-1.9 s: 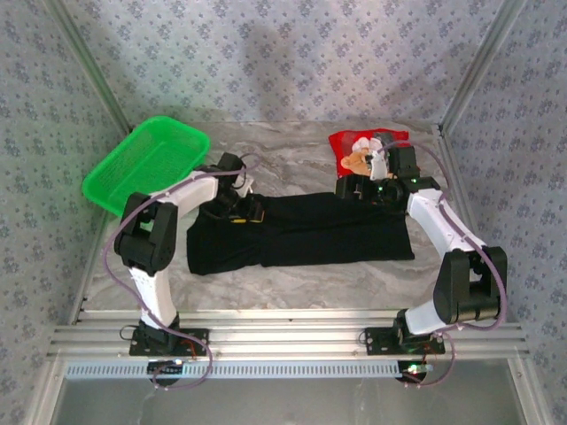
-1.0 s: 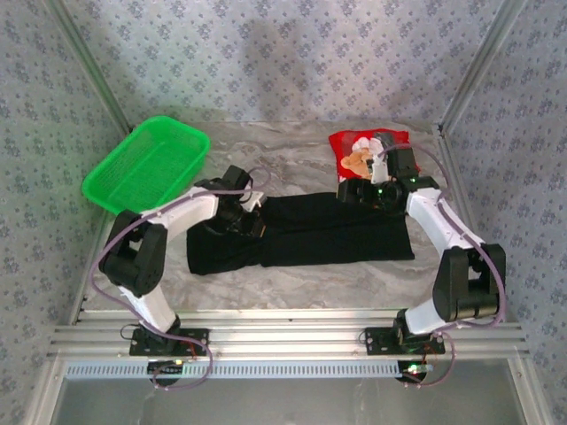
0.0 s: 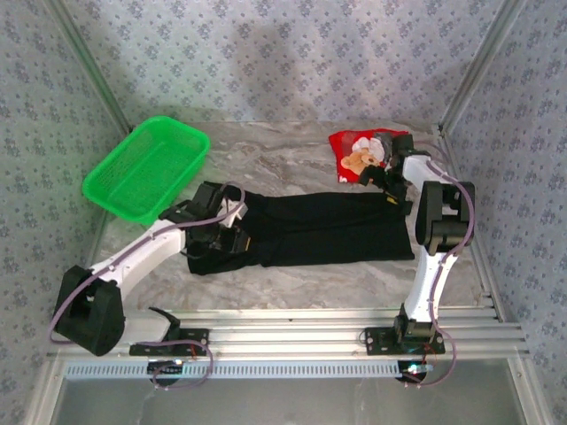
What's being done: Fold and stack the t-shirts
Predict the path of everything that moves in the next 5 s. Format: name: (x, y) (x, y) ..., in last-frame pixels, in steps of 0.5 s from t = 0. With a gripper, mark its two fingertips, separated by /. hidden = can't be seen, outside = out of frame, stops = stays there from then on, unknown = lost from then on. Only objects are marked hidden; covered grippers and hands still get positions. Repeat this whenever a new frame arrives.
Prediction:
robot's left gripper: (241, 243)/(246, 244) (217, 241)/(223, 240) (214, 239)/(221, 237) (219, 224)/(228, 220) (214, 221)/(224, 217) (215, 217)/(229, 211) (212, 243)/(219, 239) (212, 244)/(217, 242) (212, 244)/(217, 242) (211, 244)/(214, 242) (205, 244)/(215, 238)
robot's right gripper: (363, 185)/(388, 198) (365, 208)/(391, 221) (366, 215)/(392, 230) (363, 202)/(389, 217) (371, 222)/(397, 237) (331, 199)/(355, 210) (267, 227)/(280, 233) (259, 242)/(271, 247) (257, 243)/(266, 247) (269, 249)/(269, 249) (270, 252)/(280, 256)

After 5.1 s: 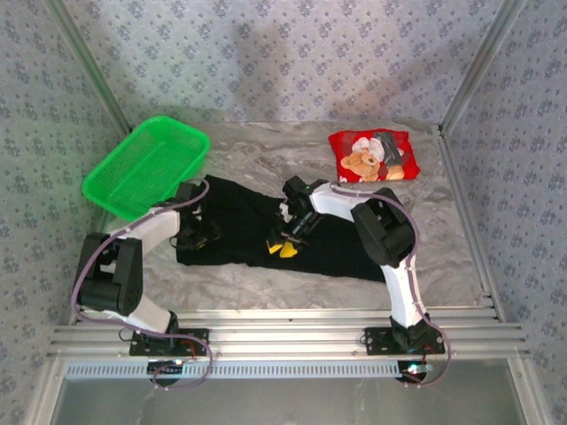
black t-shirt: (287, 233) (287, 233) (287, 233) (288, 229) (286, 211) (269, 207) stops
robot's left gripper: (204, 243)/(216, 236) (175, 189)/(194, 175) (199, 195)/(217, 185) (220, 210)/(228, 206) (245, 165)/(251, 161) (265, 146)/(268, 143) (264, 143)/(275, 131) (238, 135)/(255, 125) (227, 272)/(240, 261) (230, 292)/(241, 281) (244, 291)/(254, 281)
robot's right gripper: (271, 251)/(282, 255) (326, 202)/(351, 211) (378, 224)/(400, 240) (364, 253)/(374, 260) (327, 257)/(336, 261) (249, 258)/(259, 264) (247, 251)/(266, 262) (307, 253)/(329, 260) (305, 267)/(321, 269) (302, 269)/(318, 271) (287, 284)/(301, 282)

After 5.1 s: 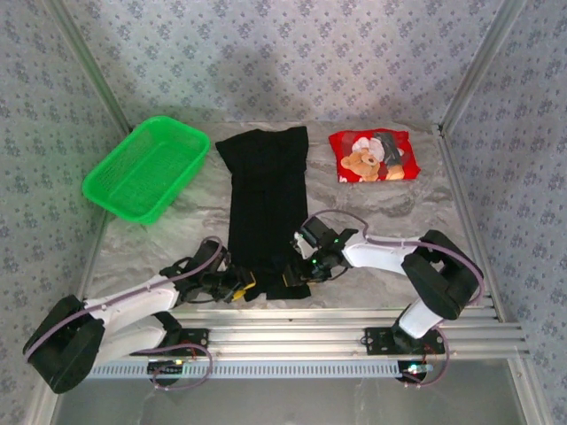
black t-shirt: (268, 211) (268, 213) (268, 213) (268, 213) (268, 211) (268, 207) (268, 203) (267, 190) (267, 186) stops
robot's left gripper: (245, 290)/(253, 283) (237, 289)/(238, 287) (228, 302)/(238, 294) (230, 303)/(240, 296) (238, 299)/(241, 297) (242, 288)/(242, 288) (241, 270)/(241, 270) (234, 228)/(234, 228) (234, 206)/(234, 206) (238, 194)/(238, 194) (239, 186)/(244, 180)
robot's right gripper: (288, 284)/(301, 282) (298, 291)/(303, 291) (301, 299)/(314, 299) (301, 301)/(312, 301) (301, 302)/(304, 302) (303, 300)/(304, 300) (306, 278)/(307, 278) (299, 229)/(299, 230) (299, 210)/(300, 210) (298, 198)/(299, 198) (296, 181)/(302, 186)

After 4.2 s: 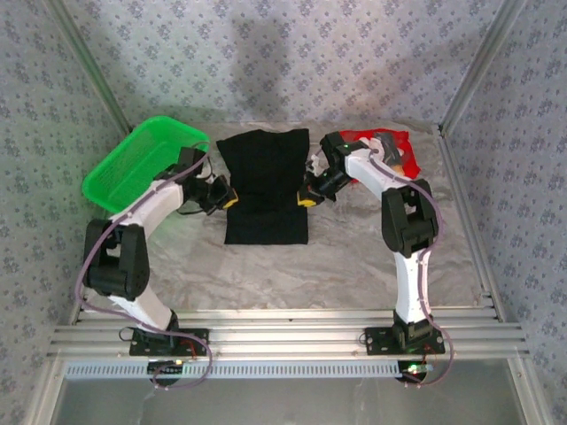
black t-shirt: (267, 185) (267, 184) (267, 183) (267, 182) (267, 182) (267, 182) (263, 185) (261, 218) (260, 229) (260, 214) (261, 210)
robot's left gripper: (236, 200)/(236, 200) (240, 194)/(240, 194) (235, 165)/(241, 156) (212, 186)/(223, 171) (222, 239)/(233, 225) (236, 233)/(244, 223) (237, 236)/(237, 235) (225, 278)/(225, 277) (221, 268)/(221, 268) (220, 214)/(220, 214) (221, 190)/(221, 190)
robot's right gripper: (300, 203)/(300, 204) (299, 199)/(299, 199) (298, 158)/(305, 166) (309, 183)/(322, 194) (301, 229)/(315, 239) (298, 224)/(307, 231) (299, 231)/(300, 231) (300, 278)/(300, 279) (296, 267)/(296, 268) (294, 202)/(294, 203) (292, 183)/(292, 183)

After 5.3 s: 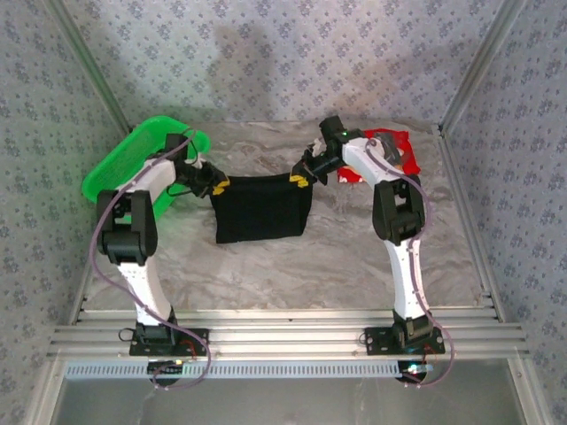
black t-shirt: (261, 207) (259, 207) (257, 207) (255, 206) (276, 191) (297, 176) (319, 161) (346, 147) (360, 143) (372, 142) (384, 141)
red teddy bear t-shirt: (373, 157) (373, 157) (373, 157) (373, 157) (373, 157) (373, 157) (373, 157) (373, 157) (379, 156) (387, 156) (394, 155)
robot's left gripper: (225, 187)/(227, 184) (206, 148)/(219, 132) (207, 199)/(224, 186) (205, 218)/(223, 205) (202, 214)/(220, 201) (161, 173)/(189, 160) (163, 184)/(191, 171) (160, 194)/(189, 180) (157, 205)/(187, 191) (145, 224)/(178, 210) (142, 232)/(175, 219)
robot's right gripper: (291, 180)/(294, 182) (307, 163)/(322, 175) (304, 204)/(322, 214) (276, 194)/(294, 201) (281, 204)/(283, 204) (292, 170)/(293, 170) (337, 141)/(338, 141) (365, 130)/(366, 129) (389, 123)/(390, 124) (404, 134)/(405, 135) (412, 135)/(413, 136)

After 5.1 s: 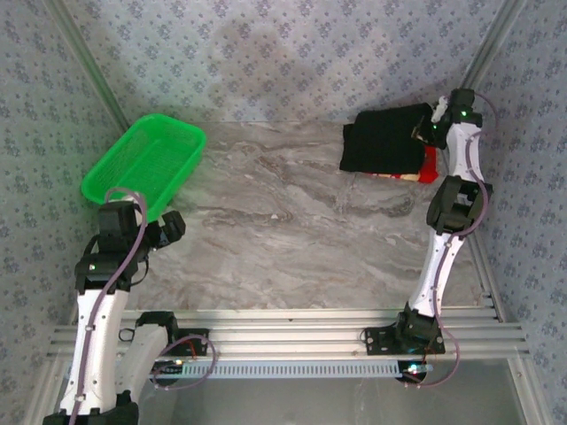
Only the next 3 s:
black t-shirt: (386, 141) (390, 134) (393, 127) (396, 125) (397, 139) (397, 148) (397, 148)
robot's right gripper: (416, 136)/(417, 137) (402, 134)/(403, 135) (400, 106)/(401, 107) (421, 108)/(422, 109) (434, 128)/(443, 142) (419, 154)/(434, 173) (371, 223)/(402, 227)

